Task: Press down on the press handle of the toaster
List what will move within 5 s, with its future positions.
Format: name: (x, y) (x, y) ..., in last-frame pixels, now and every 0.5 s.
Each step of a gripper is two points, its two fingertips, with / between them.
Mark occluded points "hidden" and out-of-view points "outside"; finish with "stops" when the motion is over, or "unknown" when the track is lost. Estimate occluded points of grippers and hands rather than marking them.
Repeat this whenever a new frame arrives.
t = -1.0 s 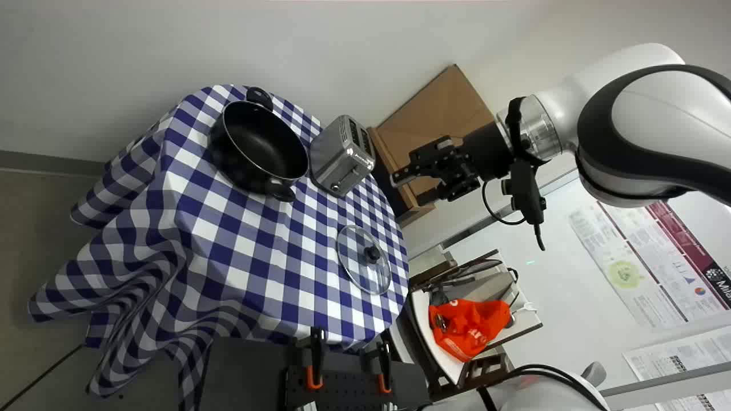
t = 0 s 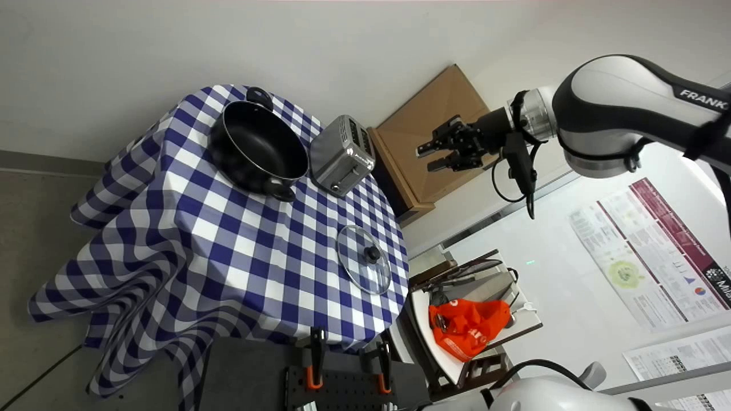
toaster press lever: (358, 169) (358, 169) (358, 169) (358, 169) (358, 169) (357, 170) (351, 174) (345, 180) stops
gripper: (429, 168)/(417, 154) (411, 156)/(410, 155) (402, 165)/(401, 165) (386, 167)/(386, 167) (377, 167)/(376, 167) (364, 169)/(364, 169) (355, 176)/(355, 176) (349, 181)/(349, 181) (346, 185)/(345, 185) (345, 185)/(345, 185) (334, 189)/(333, 189)

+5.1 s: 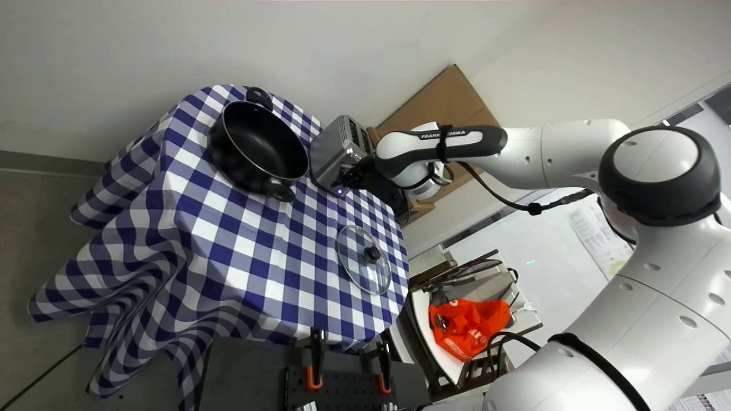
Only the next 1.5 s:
gripper: (334, 187)/(333, 187) (353, 180)/(353, 179) (410, 191)/(410, 190) (419, 193)/(414, 188)

